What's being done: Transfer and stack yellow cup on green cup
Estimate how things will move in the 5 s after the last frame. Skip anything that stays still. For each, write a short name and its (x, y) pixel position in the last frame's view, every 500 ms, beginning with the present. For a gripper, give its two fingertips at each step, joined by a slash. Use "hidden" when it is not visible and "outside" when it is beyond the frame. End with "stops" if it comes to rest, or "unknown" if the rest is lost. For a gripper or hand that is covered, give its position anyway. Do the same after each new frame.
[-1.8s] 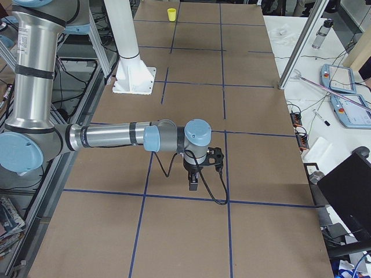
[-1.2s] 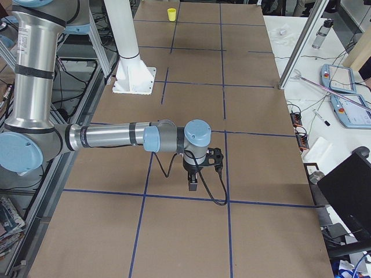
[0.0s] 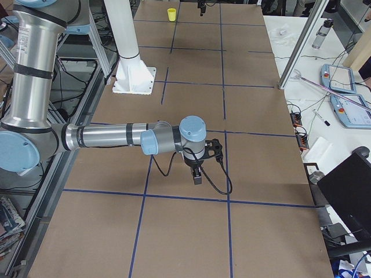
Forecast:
yellow cup: (172, 14) (172, 14) (172, 14) (172, 14) (172, 14) (172, 14) (172, 14) (172, 14) (171, 13) (171, 8) (187, 8)
robot's left gripper: (197, 9)/(200, 16) (191, 10)/(197, 18) (184, 13)/(192, 19) (174, 11)/(184, 14) (168, 15)/(177, 15) (168, 17)/(177, 16) (167, 16)/(176, 15) (166, 15)/(175, 15) (166, 14)/(174, 14) (166, 9)/(172, 9) (179, 3)/(185, 5)

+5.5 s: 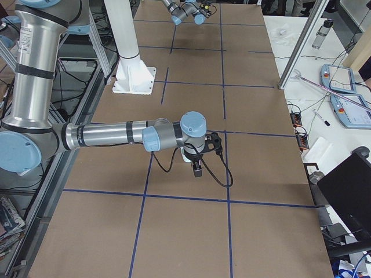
yellow cup: (203, 8) (223, 19) (225, 33) (216, 47) (208, 57) (202, 59) (199, 63) (195, 66) stops
robot's left gripper: (200, 7)/(207, 10) (223, 19)/(228, 23) (232, 34)/(234, 41) (222, 52)/(220, 59) (211, 61)/(206, 66) (206, 65)/(200, 69) (204, 67)/(197, 72) (201, 69)/(194, 73) stops
robot's right gripper: (192, 155)/(197, 173) (194, 152)/(199, 170) (196, 147)/(202, 164) (206, 127)/(213, 143) (215, 101)/(221, 115) (214, 75)/(216, 89) (209, 63)/(209, 76) (203, 60)/(202, 72) (199, 61)/(198, 73) (200, 62)/(198, 72) (198, 64)/(198, 70)

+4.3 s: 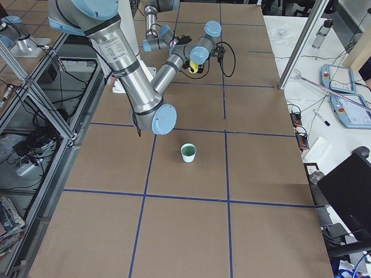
yellow cup: (193, 66) (193, 66) (193, 65) (193, 65) (197, 64) (201, 70) (206, 90) (212, 110) (204, 130) (194, 143) (192, 146)
robot's right gripper: (199, 62)/(198, 73) (199, 63)/(198, 71) (198, 66)/(197, 69) (198, 66)/(197, 69) (198, 67)/(198, 68) (200, 68)/(200, 68) (212, 78)/(211, 79) (215, 107)/(214, 108) (200, 138)/(199, 139) (192, 146)/(191, 147) (190, 147)/(190, 148)

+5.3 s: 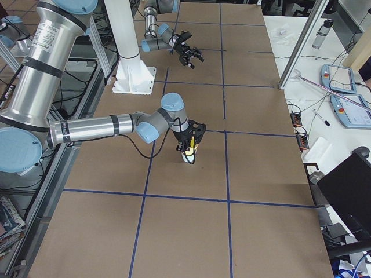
robot's left gripper: (202, 62)/(193, 69) (203, 59)/(194, 65) (213, 50)/(205, 58) (217, 50)/(211, 57) (218, 36)/(215, 44) (217, 15)/(213, 22) outside outside outside stops
robot's right gripper: (189, 148)/(188, 150) (192, 141)/(187, 154) (198, 136)/(193, 152) (203, 135)/(199, 151) (205, 137)/(202, 153) (209, 141)/(209, 159) (206, 152)/(207, 171) (202, 158)/(203, 177) (201, 159)/(201, 178) (200, 159)/(201, 178) (198, 158)/(198, 177)

